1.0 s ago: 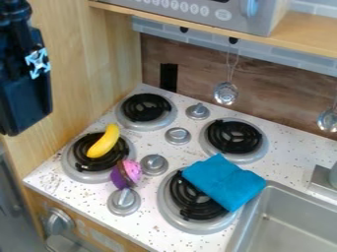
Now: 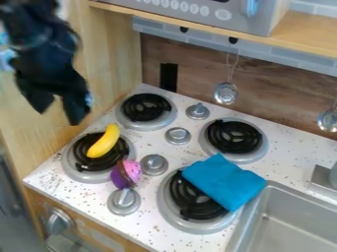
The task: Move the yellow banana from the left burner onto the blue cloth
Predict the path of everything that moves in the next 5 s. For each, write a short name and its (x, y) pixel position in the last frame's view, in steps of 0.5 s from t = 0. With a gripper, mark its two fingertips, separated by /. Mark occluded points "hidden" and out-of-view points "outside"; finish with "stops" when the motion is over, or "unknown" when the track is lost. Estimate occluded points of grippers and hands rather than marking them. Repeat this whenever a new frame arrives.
yellow banana: (105, 143) (105, 143) (105, 143) (105, 142) (106, 142) (106, 141) (106, 140) (113, 129) (141, 125) (193, 146) (233, 157)
black robot gripper: (41, 113)/(75, 124) (60, 119)/(91, 130) (78, 125)/(107, 136) (71, 133)/(97, 142) (79, 136)/(104, 144) (87, 138)/(110, 146) (95, 141)/(117, 148) (104, 129)/(124, 135) (133, 124)/(152, 131) (184, 145)/(204, 153) (223, 156)/(243, 166)

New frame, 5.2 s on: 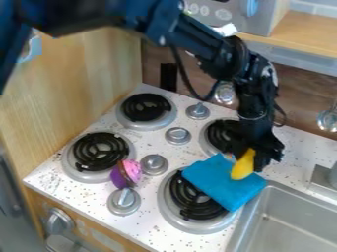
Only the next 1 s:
yellow banana: (247, 160) (254, 161) (255, 164)
black robot gripper: (238, 159)/(258, 170) (245, 159)/(264, 171) (242, 159)/(265, 174)

